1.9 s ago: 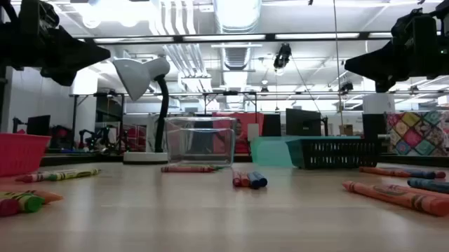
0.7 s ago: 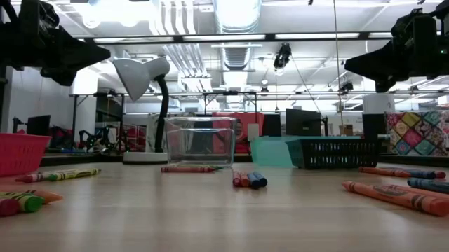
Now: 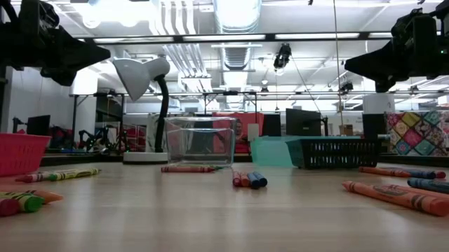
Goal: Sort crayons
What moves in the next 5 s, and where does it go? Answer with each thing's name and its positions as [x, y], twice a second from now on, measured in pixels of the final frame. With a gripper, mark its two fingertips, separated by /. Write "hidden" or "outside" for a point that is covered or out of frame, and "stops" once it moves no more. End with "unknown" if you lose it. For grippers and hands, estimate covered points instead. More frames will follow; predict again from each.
robot's left gripper: [109, 54]/[109, 54] [108, 47]/[108, 47] [116, 43]/[116, 43] [128, 23]/[128, 23] outside outside outside outside outside outside outside
robot's right gripper: [343, 78]/[342, 79] [343, 78]/[342, 79] [342, 77]/[342, 82] [341, 75]/[341, 79] [330, 60]/[331, 64] [336, 77]/[337, 80] [348, 88]/[349, 92] [347, 105]/[349, 108] [361, 110]/[363, 114] [416, 107]/[420, 111] outside

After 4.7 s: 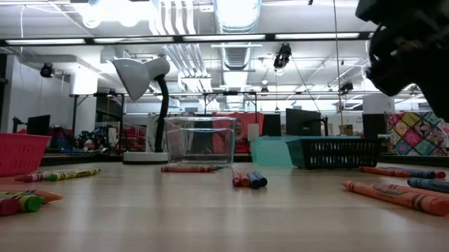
robot's right gripper: outside outside outside [437, 138]/[441, 140] [393, 115]/[397, 116] [429, 124]/[431, 123] [426, 132]/[427, 130] [422, 137]/[426, 133] [410, 138]/[414, 134] [408, 139]/[413, 137] [413, 156]/[419, 153]

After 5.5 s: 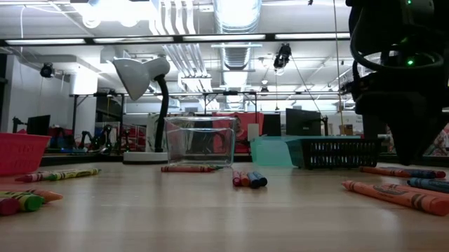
red crayon: [416, 172] [417, 172] [417, 172] [417, 172] [424, 162] [386, 102] [352, 106] [333, 127] [335, 146] hidden hidden
robot's left gripper: outside outside outside outside outside outside outside outside outside outside [185, 10]/[185, 10]
robot's right gripper: [407, 162]/[413, 159] [404, 163]/[411, 161] [410, 172]/[415, 169] [409, 171]/[410, 171] [419, 157]/[420, 157] [379, 95]/[379, 95] [323, 99]/[323, 99] [325, 132]/[325, 132] [326, 146]/[324, 145] [310, 116]/[310, 116] [289, 61]/[289, 63]

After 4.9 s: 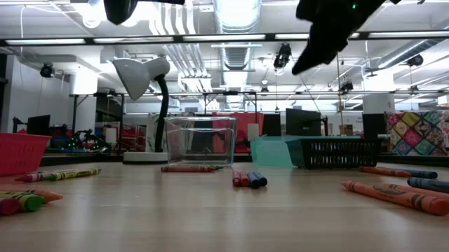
robot's left gripper: [184, 2]/[184, 2] [119, 94]/[119, 94] [87, 136]/[87, 136] [91, 154]/[91, 154] [86, 158]/[90, 159] [86, 158]/[98, 160] [92, 159]/[103, 160] [89, 166]/[100, 169] [94, 168]/[105, 170] [92, 158]/[103, 160] [87, 172]/[98, 176]
robot's right gripper: [294, 71]/[293, 73] [285, 59]/[284, 61] [275, 68]/[274, 70] stops

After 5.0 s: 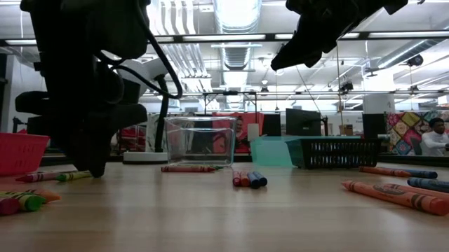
yellow-green crayon: [79, 175] [81, 175] [89, 163] [117, 125] [103, 84] [63, 73] [12, 106] hidden hidden hidden hidden
robot's left gripper: [87, 172]/[98, 176] [95, 175]/[99, 177] [107, 163]/[107, 163] [137, 125]/[137, 125] [120, 85]/[120, 85] [83, 76]/[83, 76] [2, 108]/[2, 108] outside outside [61, 87]/[65, 88] [128, 56]/[130, 52]
robot's right gripper: [273, 66]/[273, 68] [273, 66]/[273, 68] [274, 66]/[273, 68] [284, 77]/[283, 79] [289, 76]/[288, 78] [290, 77]/[289, 79] [291, 79]/[290, 81] [291, 79]/[290, 81] [291, 79]/[290, 81] [291, 78]/[290, 81] [301, 71]/[300, 76]

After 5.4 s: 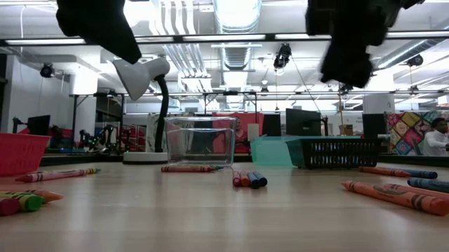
blue crayon: hidden hidden hidden hidden hidden hidden [446, 143] [355, 98] [287, 109] [286, 129] [294, 139]
robot's left gripper: [136, 61]/[139, 59] [150, 52]/[153, 51] [156, 54]/[159, 55] [158, 55]/[161, 56] [159, 54]/[162, 55] [160, 54]/[163, 55] [160, 54]/[162, 55] [160, 55]/[162, 56] [162, 67]/[164, 70] [153, 84]/[155, 87] [151, 81]/[154, 84]
robot's right gripper: [327, 75]/[327, 81] outside outside outside outside outside outside [346, 89]/[346, 89] [276, 107]/[276, 107] [286, 142]/[286, 142] [292, 146]/[292, 146]

